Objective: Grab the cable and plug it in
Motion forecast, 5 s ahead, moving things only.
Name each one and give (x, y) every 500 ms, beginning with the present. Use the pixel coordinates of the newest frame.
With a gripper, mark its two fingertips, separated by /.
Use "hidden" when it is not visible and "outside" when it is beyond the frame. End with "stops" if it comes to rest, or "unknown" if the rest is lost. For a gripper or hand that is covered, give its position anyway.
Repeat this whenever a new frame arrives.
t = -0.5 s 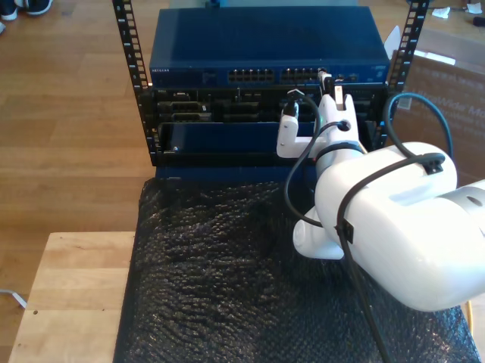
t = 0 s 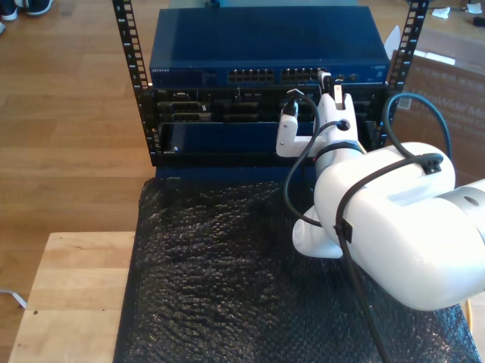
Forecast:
robot's right gripper: (330, 85)/(331, 81) (330, 81)/(331, 77) (326, 78)/(327, 74) (323, 86)/(326, 71) (336, 111)/(340, 84) (397, 116)/(402, 82) outside outside outside outside outside

